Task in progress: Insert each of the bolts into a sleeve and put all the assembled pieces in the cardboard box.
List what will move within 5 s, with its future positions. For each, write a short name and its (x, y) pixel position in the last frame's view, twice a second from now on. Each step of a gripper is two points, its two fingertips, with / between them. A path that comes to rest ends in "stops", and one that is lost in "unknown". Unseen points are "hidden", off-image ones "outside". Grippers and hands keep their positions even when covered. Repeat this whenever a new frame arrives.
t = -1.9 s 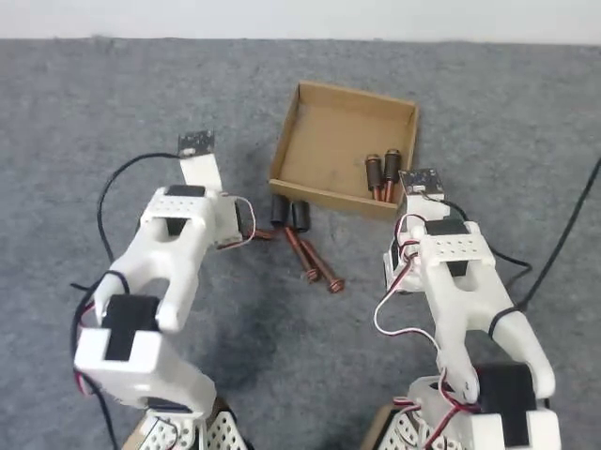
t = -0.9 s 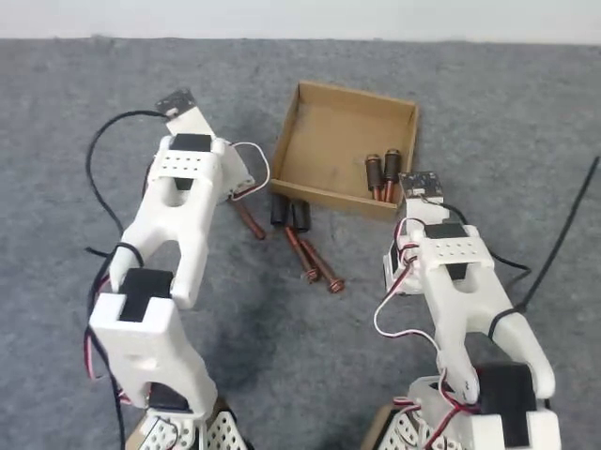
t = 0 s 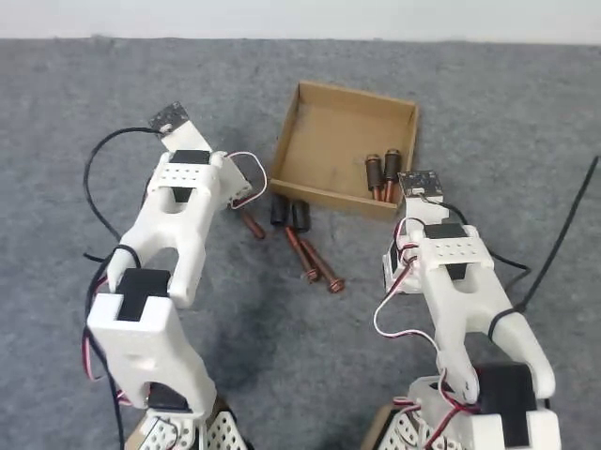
copper bolt: (245, 214) (239, 221) (233, 228) (231, 234) (234, 236) (234, 236) (234, 236) (234, 236) (234, 235) (234, 235) (236, 215)
black sleeve: hidden hidden hidden hidden hidden hidden (343, 131) (325, 117) (320, 157) (337, 207) (344, 211)
left gripper: (229, 207)/(241, 198) (225, 212)/(238, 205) (222, 216)/(235, 212) (223, 220)/(236, 218) (227, 221)/(240, 221) (227, 221)/(240, 221) (227, 221)/(240, 221) (227, 221)/(240, 221) (227, 220)/(240, 220) (227, 220)/(240, 220) (230, 201)/(243, 201)
right gripper: (401, 263)/(419, 262) (401, 264)/(419, 263) (401, 264)/(419, 263) (404, 254)/(423, 253) (401, 223)/(419, 222) (374, 184)/(393, 181) (334, 139)/(355, 135) (315, 123)/(336, 118) (310, 162)/(331, 155) (327, 212)/(348, 206) (333, 216)/(354, 210)

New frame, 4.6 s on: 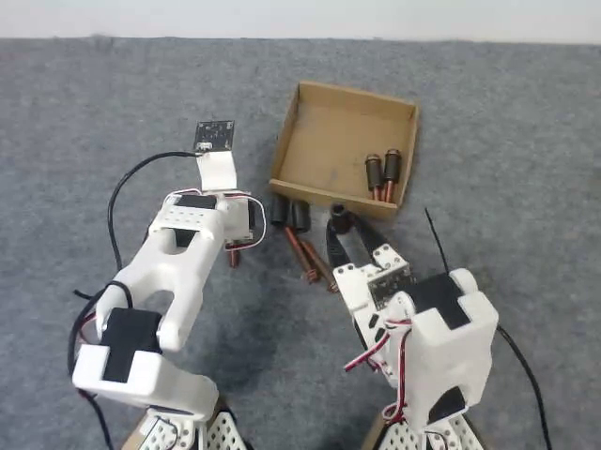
copper bolt: (234, 235) (237, 201) (268, 152) (321, 150) (338, 159) (343, 166) (340, 181) (336, 194) (332, 203) (336, 209) (342, 216)
left gripper: (227, 220)/(240, 220) (230, 187)/(244, 187) (262, 139)/(276, 141) (314, 136)/(330, 140) (331, 145)/(347, 151) (336, 154)/(352, 159) (333, 169)/(349, 175) (329, 185)/(346, 190) (324, 193)/(341, 199) (323, 198)/(345, 207) (323, 202)/(351, 215)

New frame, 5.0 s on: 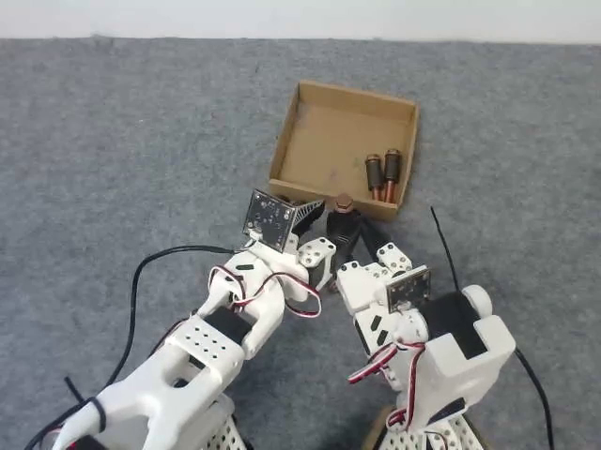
copper bolt: (342, 216) (342, 216) (342, 216) (344, 215) (347, 215) (357, 192) (369, 164) (362, 130) (357, 115) (361, 115) (367, 134)
black sleeve: (343, 213) (342, 213) (342, 213) (344, 212) (347, 212) (358, 189) (370, 160) (362, 125) (357, 107) (360, 105) (366, 112)
left gripper: (323, 202)/(351, 215) (262, 184)/(298, 189) (200, 166)/(244, 163) (175, 182)/(220, 176) (175, 221)/(215, 215) (177, 240)/(204, 235) (179, 253)/(190, 252) (175, 257)/(183, 257) stops
right gripper: (332, 217)/(354, 211) (332, 217)/(354, 211) (332, 217)/(353, 211) (333, 216)/(355, 211) (336, 215)/(358, 210) (346, 190)/(369, 187) (357, 160)/(382, 158) (350, 125)/(374, 122) (346, 112)/(368, 108) (350, 114)/(371, 111) (356, 133)/(376, 129)

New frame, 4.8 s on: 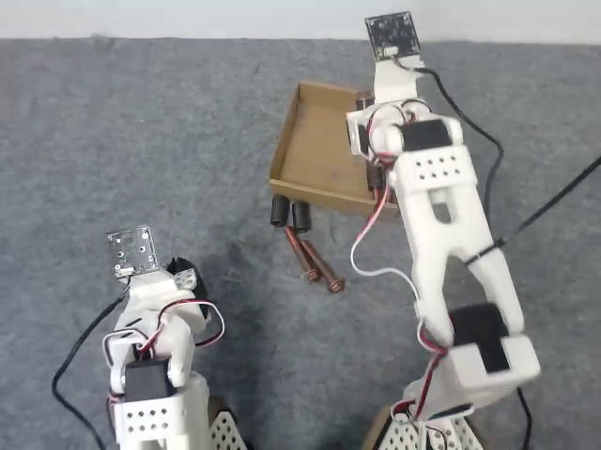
copper bolt: (368, 124) (364, 150) (362, 173) (361, 177) (361, 178) hidden hidden hidden (361, 178) stops
black sleeve: (366, 112) hidden hidden (360, 175) (360, 175) hidden hidden hidden (360, 175) stops
right gripper: (357, 123)/(377, 119) (354, 148)/(373, 145) (351, 169)/(370, 166) (349, 171)/(372, 167) (344, 155)/(369, 151) (319, 174)/(343, 168) (297, 209)/(320, 199) (294, 213)/(317, 203) (291, 217)/(313, 207) stops

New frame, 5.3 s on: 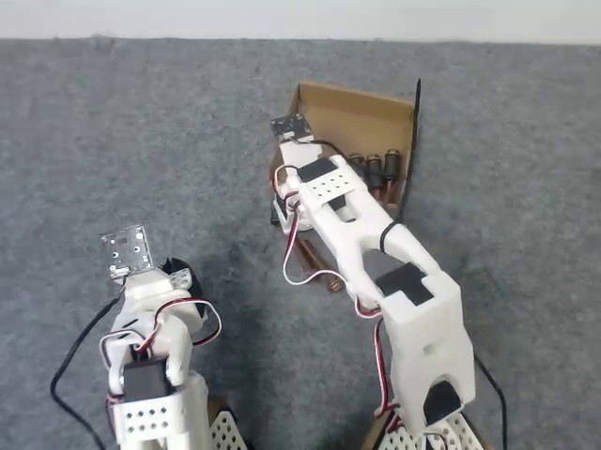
copper bolt: (301, 254) (301, 254) (301, 254) (301, 254) (301, 254) (301, 254) (301, 254) (301, 254) (301, 254) (297, 255) (265, 262)
left gripper: (168, 259)/(177, 259) (168, 259)/(177, 259) (168, 259)/(177, 259) (180, 257)/(188, 257) (181, 246)/(189, 246) (177, 244)/(186, 242) (222, 242)/(235, 238) (263, 240)/(280, 234) (278, 242)/(296, 235) (278, 238)/(292, 233) (258, 237)/(271, 236)
right gripper: (292, 217)/(309, 211) (323, 227)/(341, 221) (359, 241)/(377, 236) (401, 259)/(420, 258) (411, 264)/(430, 265) stops

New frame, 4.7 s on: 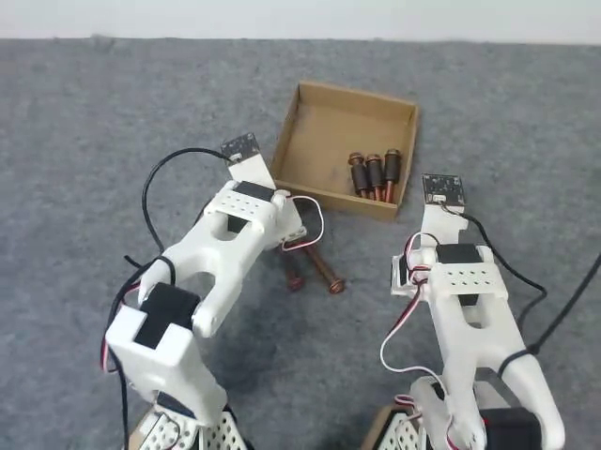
copper bolt: (288, 258) (253, 265) hidden (271, 294) (273, 292) (273, 292) (273, 292) (273, 292) (274, 286) (276, 270) (282, 249)
left gripper: (276, 237)/(288, 233) (249, 237)/(262, 238) (258, 245)/(266, 255) (263, 270)/(273, 281) (242, 303)/(259, 309) (244, 308)/(257, 311) (246, 309)/(255, 311) (246, 309)/(255, 311) (252, 297)/(261, 299) (250, 274)/(260, 275) (249, 243)/(259, 242)

